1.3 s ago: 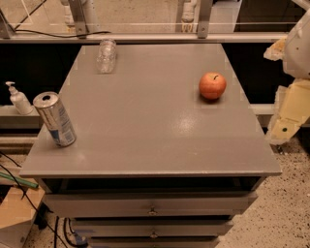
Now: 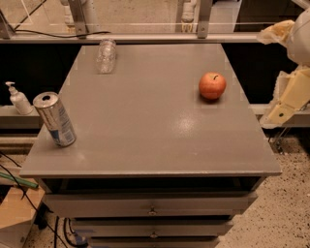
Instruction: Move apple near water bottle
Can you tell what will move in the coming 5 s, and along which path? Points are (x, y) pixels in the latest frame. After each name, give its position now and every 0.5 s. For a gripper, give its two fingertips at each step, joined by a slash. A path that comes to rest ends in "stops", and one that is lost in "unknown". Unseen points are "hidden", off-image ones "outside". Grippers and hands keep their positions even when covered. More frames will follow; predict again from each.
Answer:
red apple: (212, 86) (212, 86) (212, 86) (212, 86) (212, 86) (212, 86) (212, 86) (208, 87) (208, 83) (202, 65) (199, 49)
robot gripper with yellow fingers: (264, 124)/(259, 38) (250, 122)/(248, 39) (231, 116)/(233, 43) (212, 111)/(218, 48) (203, 108)/(212, 53) (200, 106)/(210, 59) (201, 107)/(210, 64) (200, 102)/(205, 75) (201, 97)/(204, 74) (196, 80)/(198, 53) (193, 67)/(196, 36)

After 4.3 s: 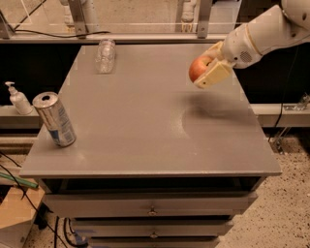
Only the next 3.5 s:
red apple: (203, 70) (200, 55) (188, 54) (171, 62) (156, 63) (143, 62) (134, 62) (130, 60)
robot gripper with yellow fingers: (197, 85)/(199, 59) (194, 71)/(196, 42) (182, 70)/(185, 42) (165, 75)/(169, 51) (150, 76)/(155, 53) (137, 74)/(143, 53) (127, 73)/(133, 53) (123, 70)/(130, 51)

